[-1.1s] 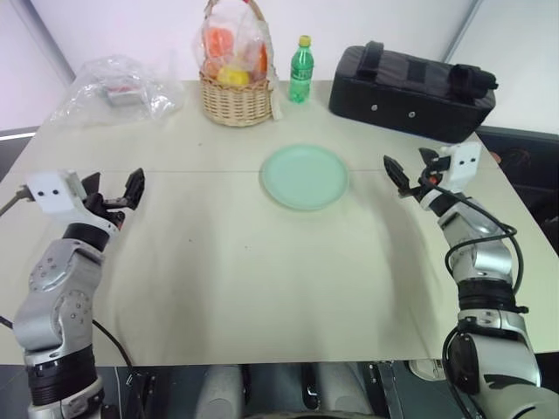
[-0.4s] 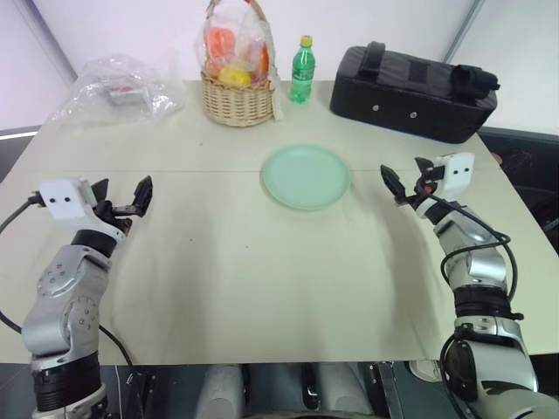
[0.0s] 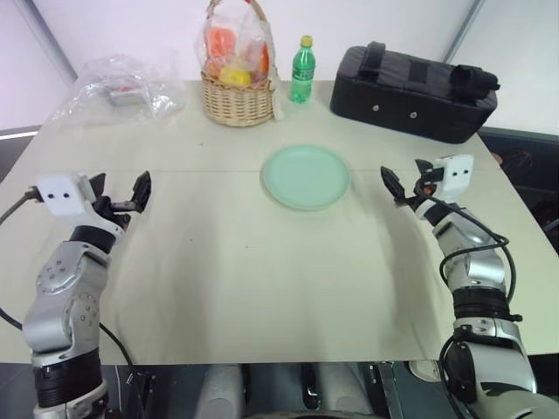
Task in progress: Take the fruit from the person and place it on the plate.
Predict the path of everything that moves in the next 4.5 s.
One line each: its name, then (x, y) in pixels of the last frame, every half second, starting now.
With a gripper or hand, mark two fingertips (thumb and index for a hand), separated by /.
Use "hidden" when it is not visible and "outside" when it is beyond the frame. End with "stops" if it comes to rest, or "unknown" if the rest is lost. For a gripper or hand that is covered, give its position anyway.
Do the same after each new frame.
yellow banana: hidden hidden (273, 107) (264, 106) (273, 107) (268, 105) (264, 104) (280, 122) (315, 161) (311, 159)
left gripper: (148, 171)/(105, 174) (147, 168)/(103, 169) (147, 168)/(102, 168) (148, 171)/(104, 171) (221, 146)/(190, 124) (252, 135)/(230, 114) (264, 121)/(249, 106) (282, 133)/(274, 120) (314, 169)/(309, 154) (283, 123)/(261, 107)
right gripper: (381, 167)/(416, 160) (380, 167)/(415, 160) (380, 167)/(414, 160) (357, 189)/(380, 170) (335, 198)/(355, 175) (334, 195)/(356, 173) (334, 192)/(357, 172) (333, 192)/(358, 173) (333, 191)/(360, 174) (336, 185)/(363, 168)
person's hand: outside outside (303, 72)/(309, 79) (292, 67)/(298, 75) (303, 67)/(309, 76) (298, 62)/(306, 75) (293, 57)/(304, 75) (316, 66)/(322, 87) outside outside

